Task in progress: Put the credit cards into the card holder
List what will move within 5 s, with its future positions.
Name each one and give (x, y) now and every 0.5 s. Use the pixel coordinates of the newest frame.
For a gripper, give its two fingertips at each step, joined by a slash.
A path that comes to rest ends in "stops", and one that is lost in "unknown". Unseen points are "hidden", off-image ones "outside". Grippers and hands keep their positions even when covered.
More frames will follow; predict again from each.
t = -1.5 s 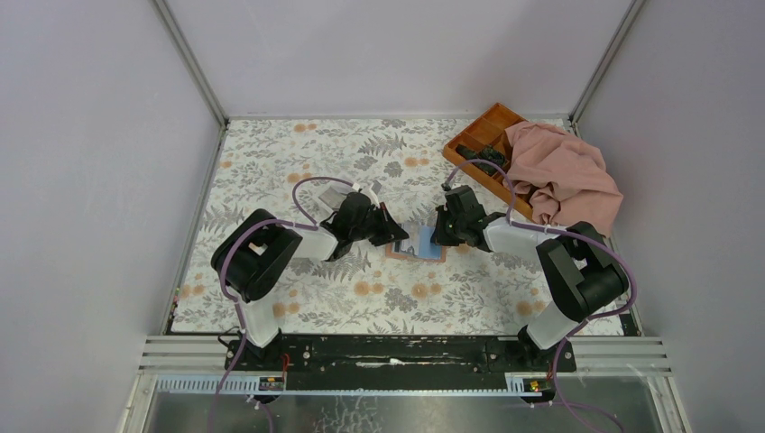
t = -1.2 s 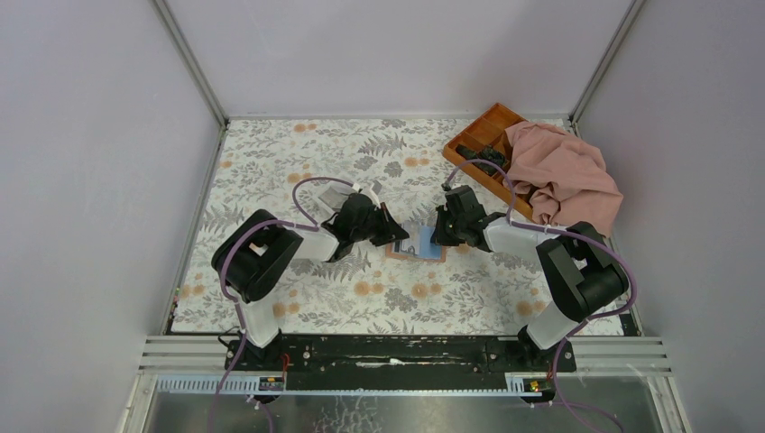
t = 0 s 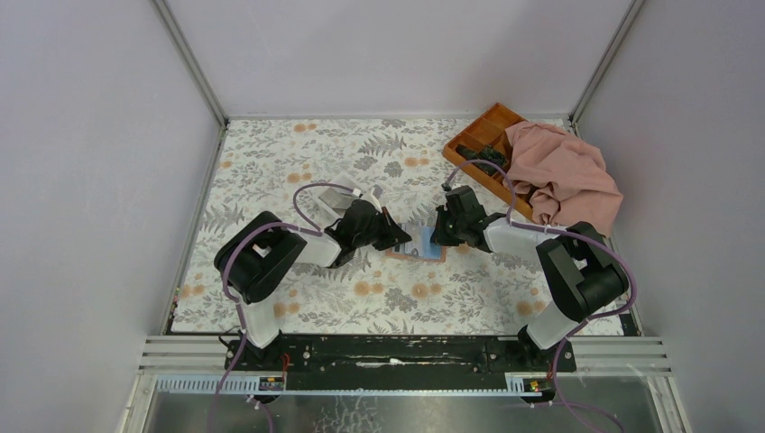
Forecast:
robot's left gripper: (410, 237)/(410, 237) (410, 238)/(410, 238) (408, 238)/(408, 238) (409, 238)/(409, 238) (412, 239)/(412, 239) (416, 242)/(419, 241) (411, 245)/(419, 244) (405, 248)/(414, 246) (404, 242)/(414, 240) (401, 247)/(411, 246) (394, 242)/(405, 241)

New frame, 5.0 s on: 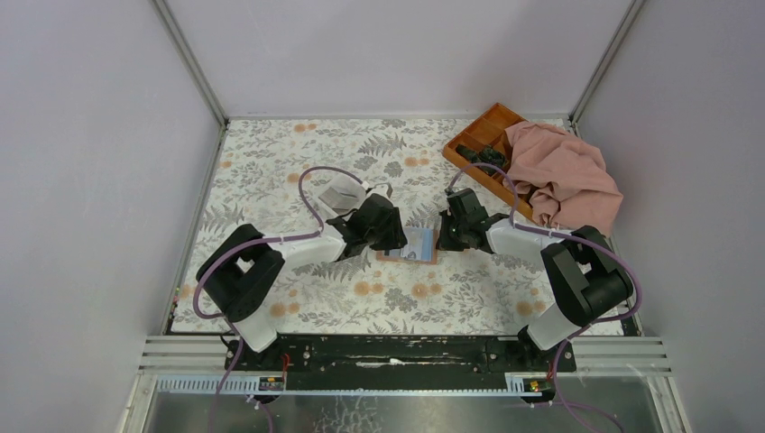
robot's left gripper: (394, 240)/(405, 240) (389, 238)/(397, 238) (391, 238)/(393, 238) (398, 240)/(398, 240) (406, 246)/(406, 246) (399, 237)/(407, 238) (374, 222)/(388, 221) (353, 210)/(374, 206) (333, 207)/(362, 198) (315, 222)/(342, 206) (303, 228)/(324, 208)
robot's right gripper: (438, 246)/(438, 246) (438, 246)/(438, 246) (438, 246)/(438, 246) (438, 246)/(438, 246) (438, 246)/(438, 246) (438, 246)/(438, 246) (429, 221)/(441, 220) (423, 182)/(448, 177) (380, 161)/(402, 153) (335, 181)/(355, 169) (335, 184)/(348, 175)

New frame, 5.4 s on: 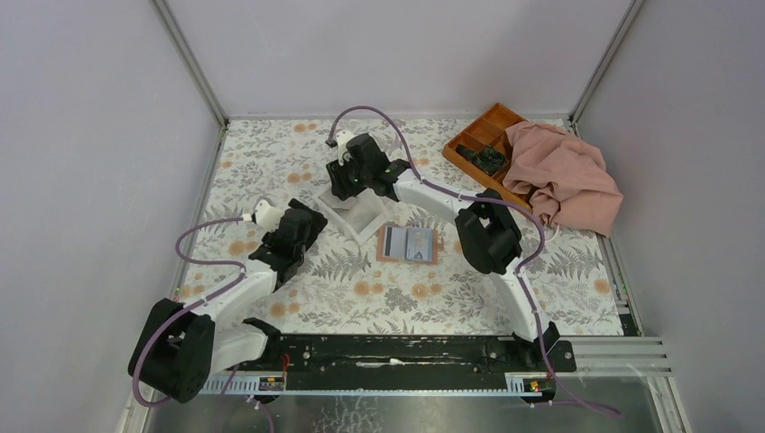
silver credit card: (341, 197) (341, 197) (341, 197) (341, 197) (341, 197) (341, 196) (344, 193) (366, 199) (403, 234) (411, 273) (410, 282)
robot's left gripper: (303, 236)/(320, 214) (307, 238)/(322, 217) (314, 239)/(329, 218) (317, 238)/(332, 217) (317, 237)/(332, 217) (317, 236)/(332, 215) (314, 231)/(330, 208) (320, 231)/(340, 215) (363, 240)/(383, 241) (388, 256)/(402, 267) (400, 270)/(408, 283)
robot's right gripper: (333, 192)/(344, 185) (332, 194)/(343, 187) (333, 194)/(339, 190) (334, 192)/(338, 190) (335, 192)/(338, 190) (338, 188)/(339, 187) (357, 183)/(357, 183) (377, 181)/(377, 181) (415, 231)/(415, 231) (419, 264)/(419, 264) (416, 271)/(416, 271)

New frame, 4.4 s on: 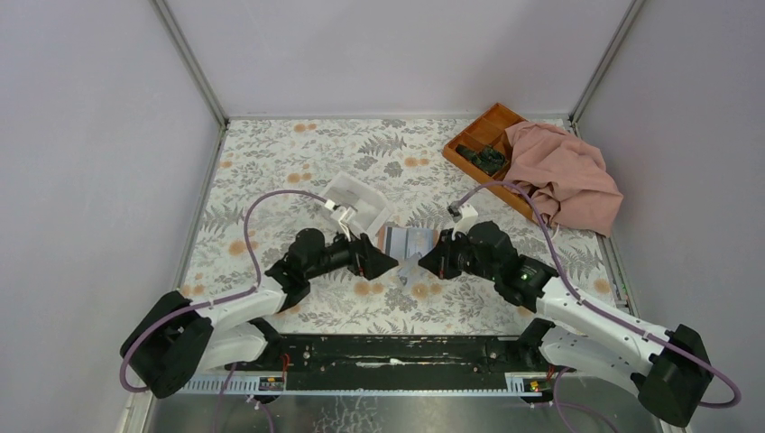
silver credit card: (411, 272) (410, 281) (411, 287) (410, 278) (414, 264) (415, 259) (417, 256) (418, 247) (422, 240) stops
robot's left gripper: (384, 252)/(399, 262) (399, 268)/(408, 282) (408, 282)/(409, 284) (412, 280)/(412, 280) (414, 253)/(414, 253) (417, 250)/(417, 250) (415, 249)/(415, 249) (402, 244)/(408, 238) (392, 237)/(404, 233) (387, 242)/(402, 240) (386, 244)/(401, 242)
robot's right gripper: (420, 262)/(420, 262) (416, 270)/(416, 270) (414, 275)/(414, 275) (418, 271)/(431, 267) (421, 264)/(435, 260) (419, 261)/(431, 259) (421, 257)/(421, 257) (426, 248)/(426, 248) (435, 239)/(435, 239) stops

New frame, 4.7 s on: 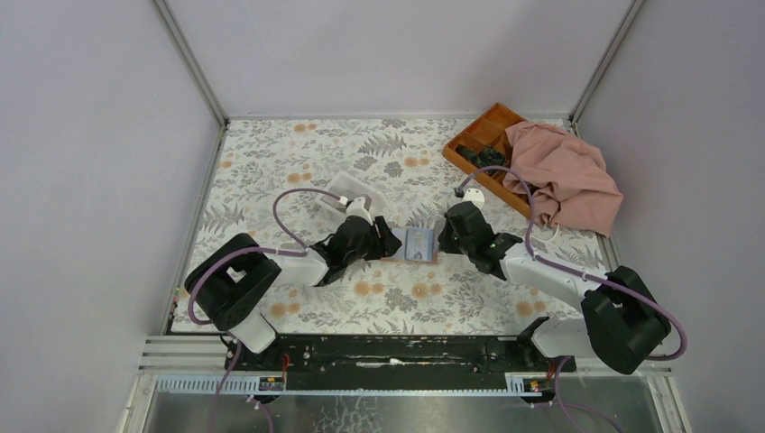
robot's right gripper: (441, 237)/(441, 237) (438, 239)/(438, 239) (438, 238)/(438, 238) (436, 240)/(436, 240) (435, 240)/(435, 240) (432, 240)/(432, 240) (420, 235)/(420, 235) (404, 238)/(404, 238) (405, 239)/(405, 239) (406, 239)/(406, 239) (413, 234)/(413, 234)

